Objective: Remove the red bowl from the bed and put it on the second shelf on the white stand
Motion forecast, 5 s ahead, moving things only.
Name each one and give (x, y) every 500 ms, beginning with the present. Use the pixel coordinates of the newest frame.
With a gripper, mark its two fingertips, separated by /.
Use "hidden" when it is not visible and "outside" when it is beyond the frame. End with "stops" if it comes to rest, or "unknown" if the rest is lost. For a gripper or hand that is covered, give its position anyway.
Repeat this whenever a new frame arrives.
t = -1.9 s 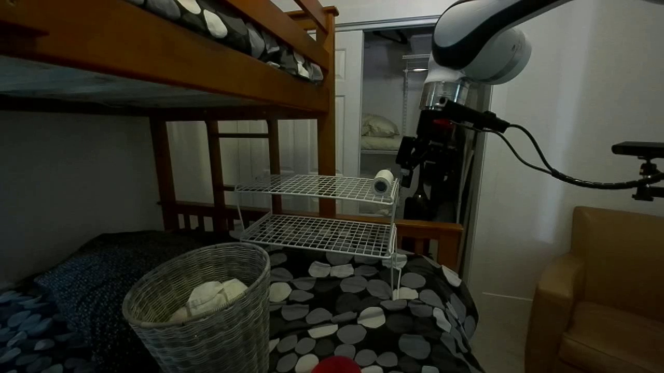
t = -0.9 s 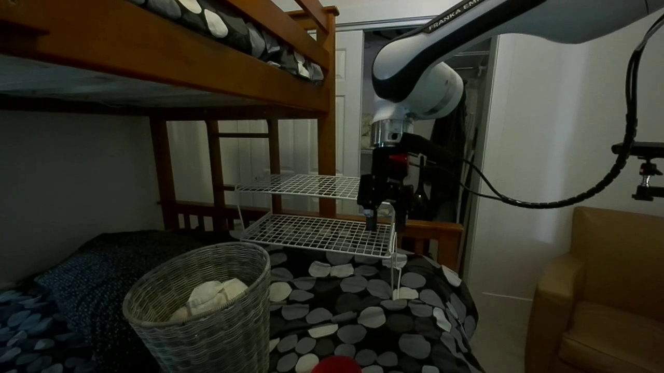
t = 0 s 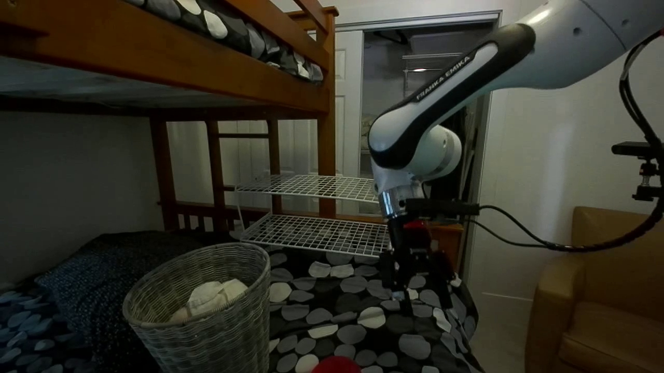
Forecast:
gripper: (446, 307)/(410, 314) (444, 357)/(402, 366) (440, 332)/(403, 347) (402, 277)/(371, 296) (373, 285)/(341, 299) (338, 311)/(309, 329) (334, 310)/(305, 329) (338, 352)/outside (359, 358)/outside (360, 351)/outside (371, 363)/outside

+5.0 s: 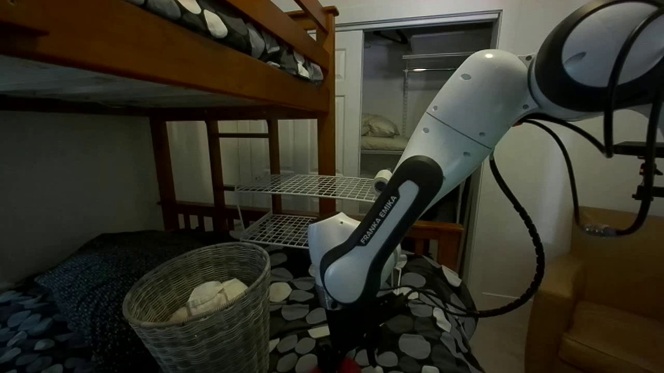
red bowl: (336, 371) (336, 372) (337, 371) (363, 360) (354, 332) (350, 301) (344, 280) (343, 255) (355, 237) (361, 229) (358, 229)
gripper: (371, 363)/outside outside outside (391, 362)/(390, 362) (379, 341)/(377, 341) (368, 306)/(367, 305) (364, 298)/(363, 297) (351, 269)/(350, 268) (356, 251)/(356, 250) (361, 247)/(361, 246) (357, 241)/(357, 240)

